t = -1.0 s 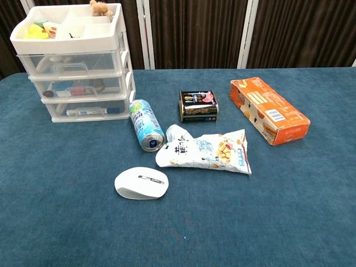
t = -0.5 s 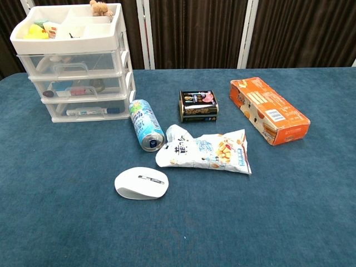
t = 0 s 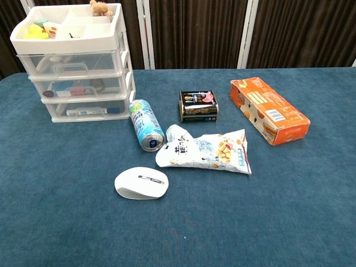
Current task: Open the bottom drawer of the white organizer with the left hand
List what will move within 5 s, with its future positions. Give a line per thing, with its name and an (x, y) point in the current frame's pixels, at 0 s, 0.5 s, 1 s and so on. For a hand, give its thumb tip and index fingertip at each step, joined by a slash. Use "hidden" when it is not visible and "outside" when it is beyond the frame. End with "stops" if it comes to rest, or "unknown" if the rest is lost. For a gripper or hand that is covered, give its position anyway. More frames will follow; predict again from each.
clear plastic drawer with binder clips: (82, 84) (82, 84) (82, 84) (82, 84) (82, 84) (86, 85) (87, 93) (87, 93) (87, 93) (88, 94) (90, 100)
left robot hand: outside (0, 103)/(9, 80) (57, 108)/(62, 93) (80, 108)/(82, 95) (91, 107)/(91, 95) (105, 107)/(106, 97) (98, 118)/(111, 115) (78, 118)/(95, 107) (62, 98)/(79, 83) (58, 104)/(72, 96) (64, 111)/(80, 108)

